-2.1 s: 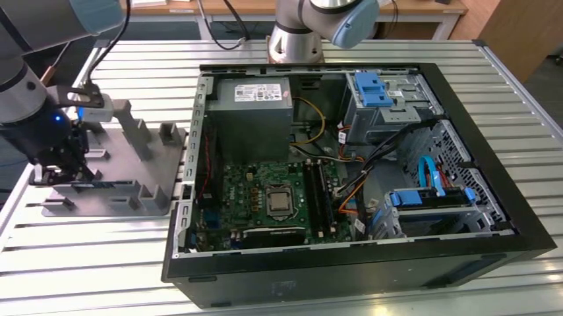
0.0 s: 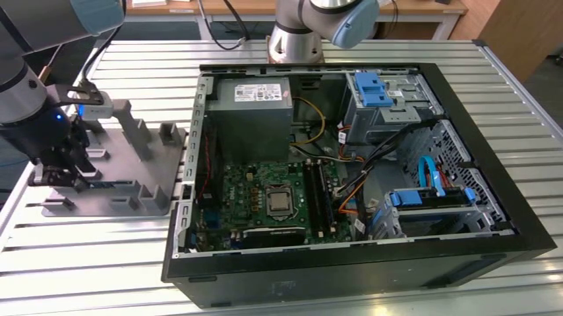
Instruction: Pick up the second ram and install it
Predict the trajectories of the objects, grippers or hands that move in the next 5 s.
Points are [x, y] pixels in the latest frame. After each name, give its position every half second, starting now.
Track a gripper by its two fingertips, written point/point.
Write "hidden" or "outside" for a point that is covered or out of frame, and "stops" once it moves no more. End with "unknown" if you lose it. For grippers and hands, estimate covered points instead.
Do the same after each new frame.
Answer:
gripper: [90, 175]/[86, 185] [90, 172]/[85, 188] [91, 172]/[85, 188] [93, 175]/[87, 191] [96, 178]/[91, 193] [98, 177]/[93, 193] [99, 179]/[94, 194] [99, 180]/[94, 196] [99, 180]/[94, 196] [98, 184]/[95, 192] [97, 187]/[96, 189]

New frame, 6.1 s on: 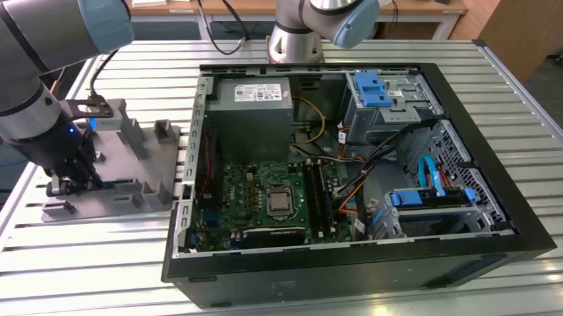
green RAM stick: [94, 186] [92, 184] [90, 181] [86, 175] [82, 170] [78, 164] [74, 159] [71, 155] [67, 151] [62, 147] [58, 143]
gripper: [97, 187]/[96, 189] [96, 187]/[96, 189] [92, 181]/[91, 183] [85, 174]/[84, 176] [81, 169]/[80, 172] [77, 165]/[76, 167] [73, 161]/[72, 163] [69, 157]/[69, 159] [66, 153]/[65, 155] [62, 149]/[62, 152] [59, 145]/[58, 148]

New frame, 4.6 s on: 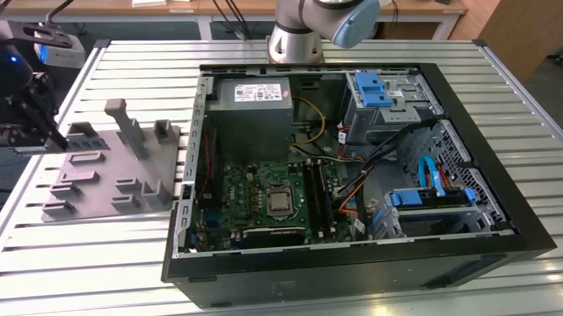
green RAM stick: [62, 147] [57, 142] [53, 138] [49, 134] [45, 130] [38, 123] [32, 115] [25, 108] [19, 101] stops
gripper: [62, 149]/[61, 151] [58, 145]/[57, 147] [55, 141]/[54, 143] [52, 137]/[51, 139] [47, 132]/[46, 135] [42, 127]/[41, 129] [37, 121]/[36, 123] [30, 114]/[29, 116] [23, 106]/[22, 108] stops

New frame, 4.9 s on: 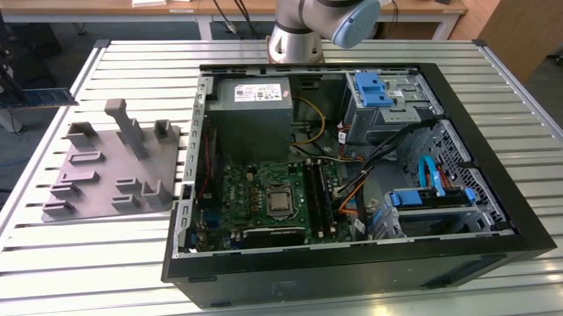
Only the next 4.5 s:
green RAM stick: [18, 98] [18, 98] [22, 98] [30, 98] [39, 98] [49, 97] [58, 97] [68, 97] [78, 97] [88, 97]
gripper: [20, 103]/[19, 105] [20, 102]/[19, 105] [25, 102]/[24, 105] [35, 102]/[33, 104] [45, 102]/[43, 104] [53, 102]/[52, 104] [63, 101]/[62, 104] [73, 101]/[72, 103] [83, 101]/[82, 103] [92, 101]/[91, 103]

